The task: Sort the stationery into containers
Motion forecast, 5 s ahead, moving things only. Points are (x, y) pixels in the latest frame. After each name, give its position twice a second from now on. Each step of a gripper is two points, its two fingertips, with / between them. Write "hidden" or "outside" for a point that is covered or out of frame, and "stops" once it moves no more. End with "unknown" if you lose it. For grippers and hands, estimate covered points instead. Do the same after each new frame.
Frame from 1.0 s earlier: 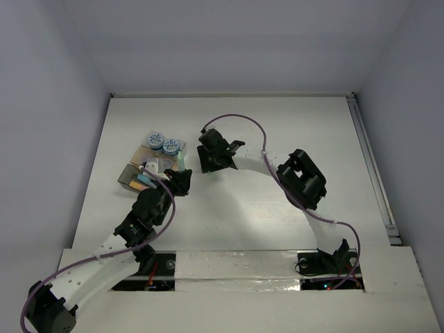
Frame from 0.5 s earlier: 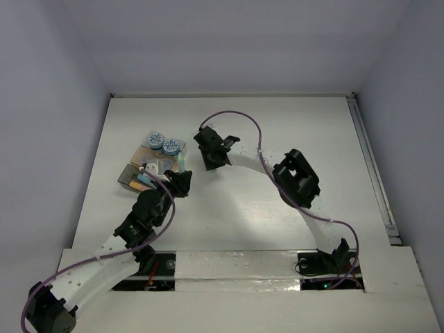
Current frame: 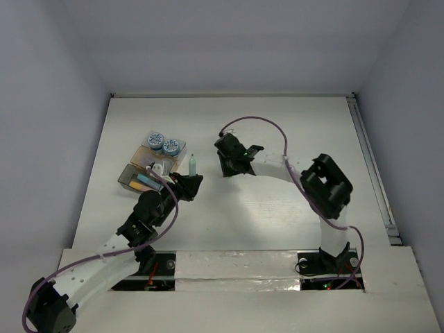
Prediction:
green highlighter body: (192, 168) (197, 169) (201, 169) (202, 168) (202, 168) (202, 167) (203, 167) (204, 167) stops
green highlighter cap: hidden hidden (208, 143) (203, 149) (203, 151) (204, 150) (204, 150) (205, 149) (207, 151) stops
robot's left gripper: (198, 174)/(201, 175) (204, 175)/(206, 175) (207, 176)/(210, 177) (207, 174)/(210, 175) (206, 174)/(209, 175) (208, 174)/(211, 174) (209, 174)/(212, 175) (209, 173)/(211, 174) (209, 172)/(211, 173) stops
robot's right gripper: (226, 170)/(231, 169) (216, 130)/(221, 131) (204, 136)/(208, 136) (201, 141)/(205, 142) (200, 146)/(204, 146) (201, 144)/(206, 144) (202, 143)/(206, 144) (203, 143)/(207, 143) (206, 144)/(210, 144) (206, 144)/(211, 144) (204, 148)/(208, 148)

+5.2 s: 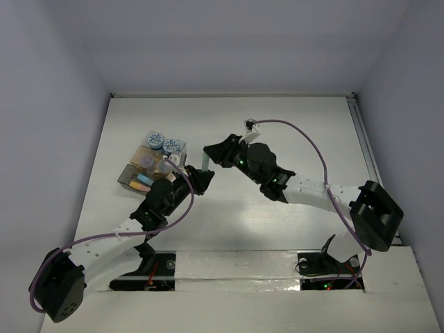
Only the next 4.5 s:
green highlighter body: (205, 164) (206, 164) (208, 167) (206, 168) (186, 156) (153, 158) (132, 161) hidden hidden hidden
green highlighter cap: (206, 153) (207, 153) (211, 155) (209, 155) (183, 143) (149, 148) (127, 158) (127, 169) hidden hidden
robot's left gripper: (209, 169)/(212, 170) (210, 170)/(213, 171) (211, 174)/(214, 174) (214, 176)/(217, 177) (194, 156)/(197, 156) (146, 159)/(149, 157) (146, 170)/(149, 168) (147, 182)/(148, 179) (141, 188)/(149, 172) (142, 175)/(154, 156)
robot's right gripper: (204, 149)/(207, 149) (205, 151)/(209, 151) (207, 156)/(211, 157) (213, 157)/(217, 158) (242, 157)/(258, 158) (257, 181)/(276, 182) (254, 187)/(273, 187) (253, 190)/(271, 189) (251, 190)/(270, 189) (260, 190)/(264, 189)

